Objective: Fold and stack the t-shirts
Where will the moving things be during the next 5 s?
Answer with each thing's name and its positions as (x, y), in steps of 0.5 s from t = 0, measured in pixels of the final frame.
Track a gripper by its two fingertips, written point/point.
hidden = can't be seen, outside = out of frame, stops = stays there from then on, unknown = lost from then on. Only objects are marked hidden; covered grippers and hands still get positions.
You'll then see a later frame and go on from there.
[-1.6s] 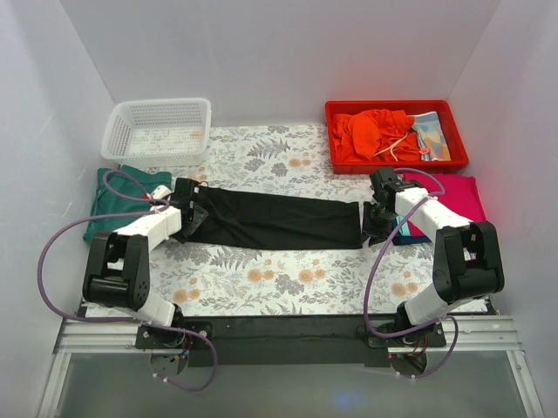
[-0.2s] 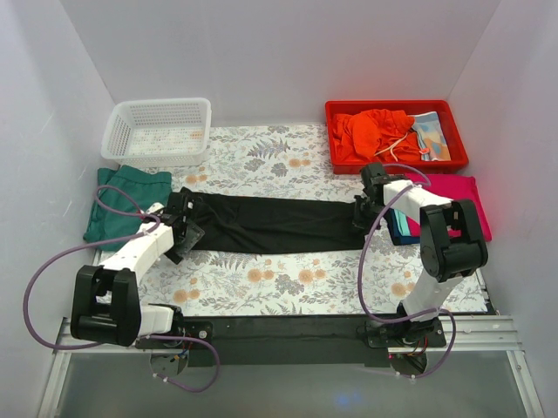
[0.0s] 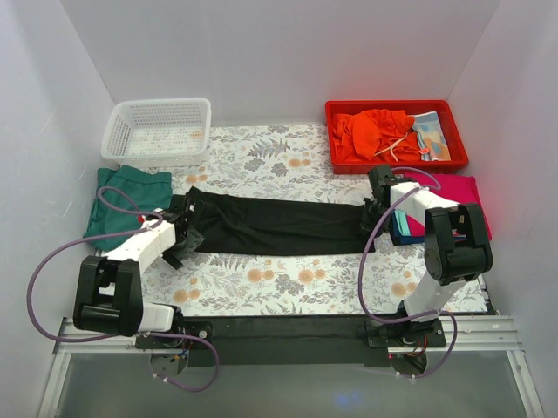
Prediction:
robot's left gripper: (181, 265)/(195, 249) (179, 254)/(193, 237) (186, 250)/(201, 234) (180, 266)/(194, 251) (177, 258)/(191, 242) (200, 214)/(213, 199) (215, 207)/(221, 200) (221, 208)/(223, 206) (222, 196)/(224, 195) (206, 208)/(221, 195) (205, 217)/(221, 203)
robot's right gripper: (364, 239)/(366, 239) (373, 243)/(375, 244) (376, 244)/(377, 245) (376, 244)/(377, 245) (378, 247)/(380, 247) (378, 247)/(379, 247) (378, 247)/(379, 247) (378, 247)/(379, 247) (378, 247)/(378, 247) (384, 242)/(387, 243) (330, 212)/(340, 211)

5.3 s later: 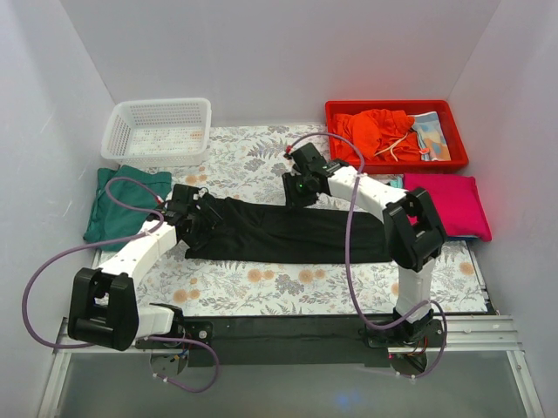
black t-shirt: (284, 233) (284, 233) (284, 233) (284, 233) (284, 233) (286, 231) (287, 229) (290, 223) (291, 209) (293, 197) (295, 194)
robot's left gripper: (207, 240)/(222, 224) (203, 251)/(218, 235) (198, 262)/(213, 246) (197, 264)/(212, 248) (193, 272)/(209, 255) (193, 273)/(208, 256) (197, 246)/(212, 228) (210, 237)/(226, 223) (216, 187)/(230, 175) (228, 165)/(242, 152) (232, 153)/(248, 143)
robot's right gripper: (286, 208)/(295, 206) (257, 208)/(264, 206) (255, 212)/(262, 209) (259, 212)/(262, 211) (262, 211)/(262, 211) (268, 208)/(268, 208) (267, 191)/(274, 188) (305, 201)/(312, 198) (320, 212)/(327, 210) (325, 230)/(331, 228) (329, 252)/(333, 250)

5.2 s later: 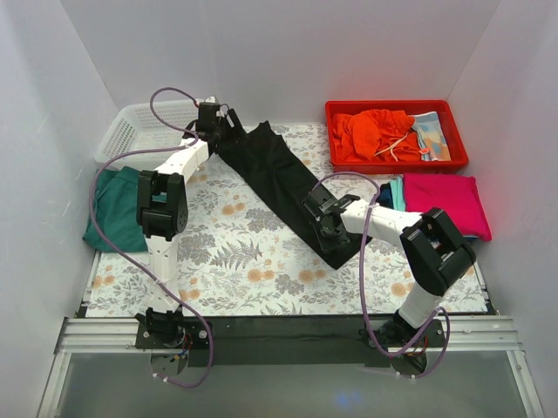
black t-shirt: (295, 194) (291, 200) (288, 206) (288, 206) (288, 206) (287, 207) (278, 211) (265, 215) stops
robot's left gripper: (230, 145)/(247, 136) (226, 136)/(244, 128) (217, 134)/(236, 125) (211, 137)/(230, 128) (216, 131)/(235, 122) (222, 152)/(243, 144) (212, 150)/(234, 141) (207, 174)/(230, 165) (220, 256)/(241, 242) (240, 292)/(251, 287) (235, 295)/(246, 290)
robot's right gripper: (328, 253)/(331, 251) (305, 270)/(308, 269) (269, 279)/(271, 278) (277, 260)/(280, 258) (300, 262)/(304, 260) (302, 263)/(304, 262) (255, 272)/(256, 271) (268, 264)/(274, 259) (303, 264)/(320, 258) (296, 272)/(311, 267) (292, 275)/(306, 271)

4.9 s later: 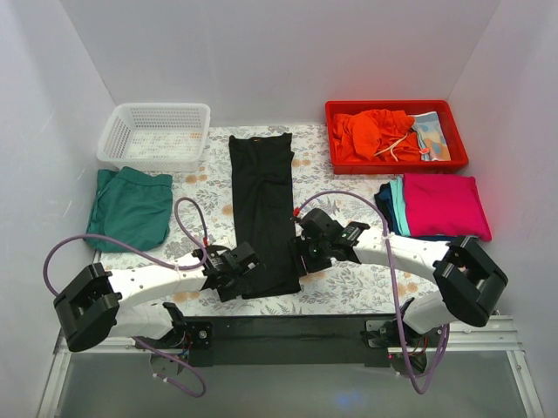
black t-shirt: (265, 215) (265, 215) (265, 215) (265, 215) (266, 217) (266, 220) (263, 208) (264, 196) (264, 189) (266, 184) (266, 184)
robot's left gripper: (235, 296)/(246, 291) (238, 294)/(250, 288) (242, 293)/(249, 290) (243, 293)/(250, 290) (242, 295)/(244, 294) (236, 299)/(238, 298) (236, 272)/(238, 271) (231, 232)/(233, 230) (241, 192)/(242, 191) (240, 185)/(241, 184) (236, 191)/(238, 189)
robot's right gripper: (292, 275)/(306, 270) (293, 279)/(306, 275) (294, 286)/(302, 284) (293, 286)/(300, 284) (300, 286)/(300, 286) (302, 287)/(302, 287) (294, 266)/(294, 266) (292, 227)/(292, 227) (291, 191)/(291, 191) (293, 186)/(293, 186) (290, 181)/(290, 181)

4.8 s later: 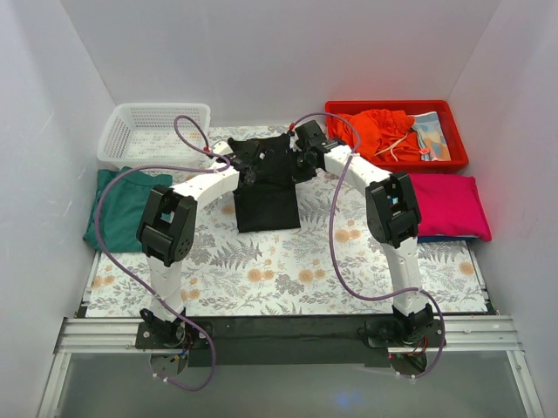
robot's left gripper: (237, 188)/(238, 186) (227, 191)/(243, 178) (233, 206)/(248, 196) (240, 205)/(254, 196) (236, 195)/(250, 185) (227, 177)/(240, 166) (224, 203)/(240, 190) (236, 224)/(250, 213) (237, 224)/(251, 213) (240, 223)/(250, 216) (242, 228)/(244, 227)
robot's right gripper: (291, 183)/(291, 183) (291, 174)/(299, 173) (300, 192)/(308, 191) (287, 192)/(294, 192) (280, 177)/(286, 177) (293, 172)/(299, 173) (302, 200)/(310, 200) (300, 217)/(308, 216) (294, 221)/(302, 221) (290, 225)/(291, 225) (293, 230)/(293, 230)

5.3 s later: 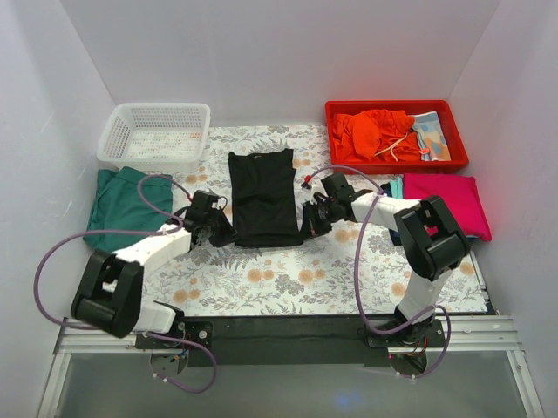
black t-shirt: (264, 199) (260, 204) (259, 211) (259, 211) (258, 207) (261, 203) (262, 202) (264, 205) (268, 210) (282, 220) (297, 229)
robot's left gripper: (238, 237)/(239, 236) (227, 234)/(229, 233) (223, 232)/(224, 231) (227, 203)/(229, 201) (226, 198)/(228, 197) (224, 186)/(240, 178) (215, 181)/(234, 171) (214, 215)/(232, 206) (215, 221)/(233, 211) (218, 247)/(237, 238) (227, 237)/(246, 231)
robot's right gripper: (299, 238)/(299, 238) (300, 228)/(300, 228) (297, 220)/(297, 220) (283, 186)/(283, 186) (284, 188)/(284, 188) (288, 183)/(291, 183) (286, 179)/(295, 177) (273, 204)/(280, 203) (291, 227)/(297, 225) (315, 244)/(320, 242) (287, 203)/(294, 201)

